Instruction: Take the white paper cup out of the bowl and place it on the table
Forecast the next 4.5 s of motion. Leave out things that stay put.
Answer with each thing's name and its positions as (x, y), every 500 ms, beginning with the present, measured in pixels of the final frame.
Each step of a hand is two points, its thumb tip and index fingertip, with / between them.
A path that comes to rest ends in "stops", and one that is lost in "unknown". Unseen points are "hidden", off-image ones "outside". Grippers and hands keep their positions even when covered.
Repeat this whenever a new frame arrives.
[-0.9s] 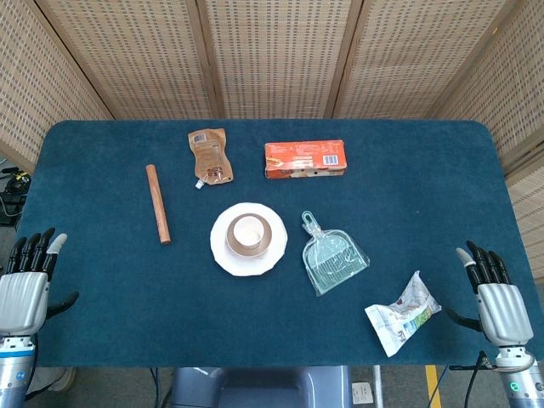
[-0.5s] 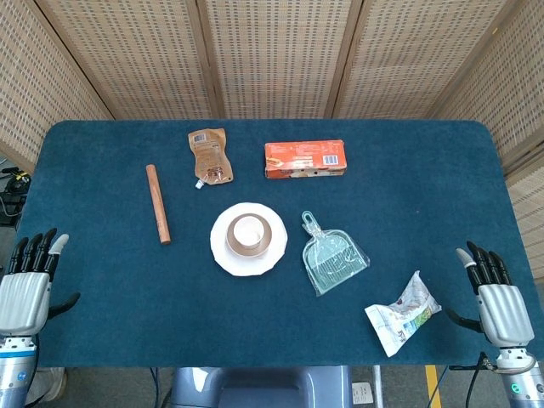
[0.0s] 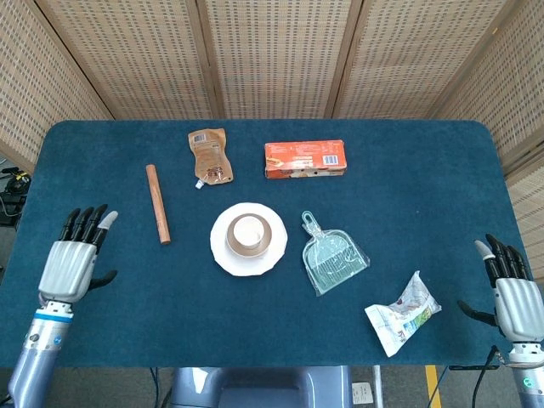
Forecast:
white paper cup: (248, 232) (248, 232) (248, 232) (250, 232) (251, 228) (217, 210) (193, 220) (183, 224) stops
left robot hand: (116, 272)/(116, 212) (180, 245)/(200, 191) (221, 241)/(242, 201) (236, 242)/(254, 208) (244, 239)/(260, 208) (210, 224)/(225, 190) (188, 233)/(201, 201) (176, 239)/(192, 197) (156, 247)/(167, 191) (109, 275)/(107, 218)
right robot hand: (459, 302)/(476, 241) (470, 293)/(492, 234) (483, 289)/(511, 231) (485, 289)/(515, 231) (486, 289)/(516, 231) (485, 289)/(514, 231) (482, 290)/(509, 232) (480, 291)/(506, 233) (474, 293)/(499, 234) (465, 297)/(484, 237)

